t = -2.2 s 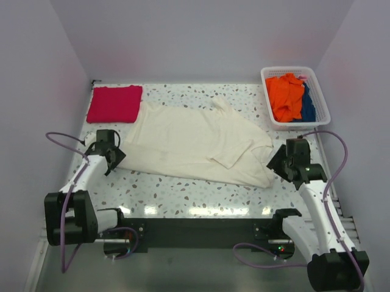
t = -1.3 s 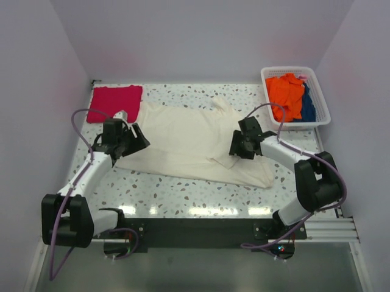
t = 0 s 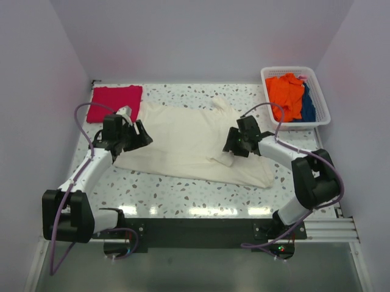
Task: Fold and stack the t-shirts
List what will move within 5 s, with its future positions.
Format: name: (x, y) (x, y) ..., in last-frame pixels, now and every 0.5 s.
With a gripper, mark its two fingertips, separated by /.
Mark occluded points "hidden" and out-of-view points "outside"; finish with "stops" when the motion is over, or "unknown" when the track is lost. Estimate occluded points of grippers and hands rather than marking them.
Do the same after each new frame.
robot's right gripper: (224, 150)/(234, 153) (214, 138)/(224, 141) (219, 136)/(230, 139) (228, 159)/(239, 162) (222, 152)/(232, 155) (213, 137)/(223, 140) (221, 131)/(231, 134) (226, 149)/(231, 150) (215, 141)/(224, 142) (241, 136)/(252, 139) (247, 149)/(255, 152)

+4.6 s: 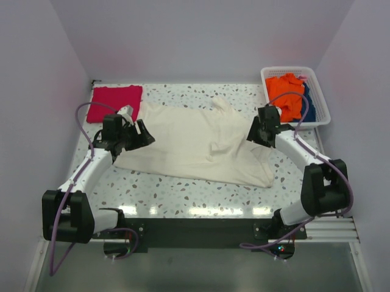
cream t-shirt: (197, 144) (197, 144) (197, 144) (198, 143) (199, 143) (200, 146) (202, 152) (202, 155) stops
robot's left gripper: (142, 143)/(154, 140) (143, 143)/(155, 139) (143, 143)/(155, 139) (142, 143)/(154, 140) (144, 161)/(153, 155) (133, 171)/(141, 165) (130, 172)/(138, 165) (144, 155)/(152, 149) (132, 170)/(140, 162) (153, 151)/(164, 145) (199, 149)/(211, 146)
robot's right gripper: (250, 139)/(260, 142) (247, 151)/(254, 154) (255, 152)/(255, 152) (258, 155)/(263, 157) (227, 157)/(239, 157) (225, 171)/(237, 171) (229, 181)/(242, 182) (212, 160)/(226, 160) (212, 158)/(226, 157) (244, 142)/(255, 145) (245, 145)/(255, 147)

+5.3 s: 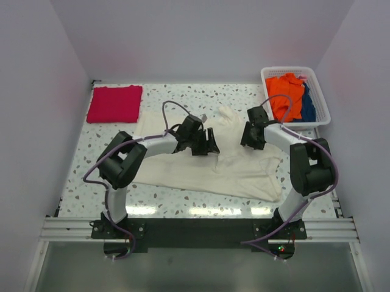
robot's left gripper: (208, 154)/(219, 152) (220, 152)/(224, 152) (222, 151)/(223, 151) (220, 150)/(222, 150) (220, 150)/(222, 150) (220, 150)/(222, 150) (219, 149)/(221, 149) (202, 146)/(212, 146) (155, 109)/(165, 105) (143, 115)/(152, 112) (136, 115)/(146, 111)
robot's right gripper: (244, 145)/(254, 148) (247, 148)/(250, 149) (251, 143)/(251, 143) (250, 144)/(254, 145) (247, 148)/(254, 149) (250, 148)/(250, 148) (255, 138)/(255, 138) (250, 140)/(257, 142) (240, 122)/(248, 124) stops

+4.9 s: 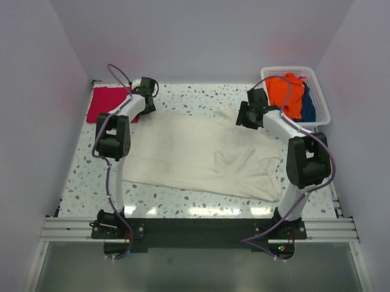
robot's left gripper: (138, 115)/(147, 112) (134, 112)/(143, 109) (134, 110)/(143, 106) (142, 111)/(150, 108) (141, 112)/(146, 110) (142, 112)/(142, 112) (138, 117)/(138, 117) (138, 117)/(138, 117) (139, 116)/(139, 116) (140, 114)/(140, 114) (138, 107)/(138, 107)
robot's right gripper: (238, 124)/(246, 126) (238, 124)/(246, 126) (238, 124)/(246, 127) (238, 124)/(246, 127) (238, 124)/(246, 127) (235, 122)/(245, 124) (232, 113)/(242, 114) (233, 117)/(241, 118) (234, 116)/(236, 116) (236, 115)/(236, 115) (239, 105)/(239, 105)

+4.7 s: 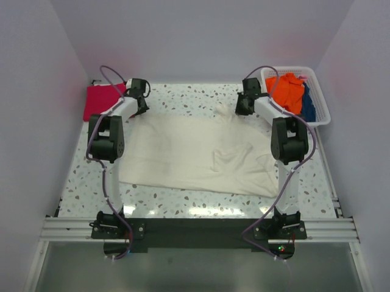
robot's left gripper: (140, 112)/(140, 112) (137, 106)/(137, 106) (133, 106)/(133, 106) (131, 121)/(131, 121) (128, 131)/(128, 131) (120, 149)/(130, 141) (127, 145)/(135, 139) (132, 140)/(139, 135) (134, 140)/(142, 136) (136, 141)/(143, 136) (138, 141)/(145, 136)
robot's right gripper: (238, 113)/(238, 113) (240, 101)/(240, 101) (246, 110)/(246, 110) (249, 131)/(249, 131) (250, 142)/(250, 142) (246, 151)/(255, 153) (239, 135)/(249, 137) (232, 138)/(242, 138) (234, 146)/(235, 146) (232, 150)/(232, 150) (221, 162)/(229, 161)

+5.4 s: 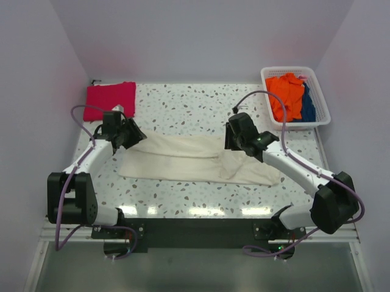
robot's left gripper: (138, 141)/(146, 137) (139, 142)/(146, 138) (139, 142)/(146, 138) (140, 142)/(147, 138) (142, 145)/(149, 141) (143, 146)/(150, 142) (140, 147)/(148, 142) (140, 147)/(147, 143) (139, 148)/(145, 144) (130, 151)/(139, 145) (131, 148)/(138, 143)
robot's right gripper: (226, 143)/(235, 143) (226, 148)/(235, 147) (229, 147)/(236, 147) (236, 149)/(236, 149) (254, 161)/(255, 161) (258, 165)/(267, 166) (263, 147)/(271, 149) (266, 142)/(271, 144) (272, 141)/(273, 141) (264, 133)/(272, 137) (237, 140)/(246, 142)

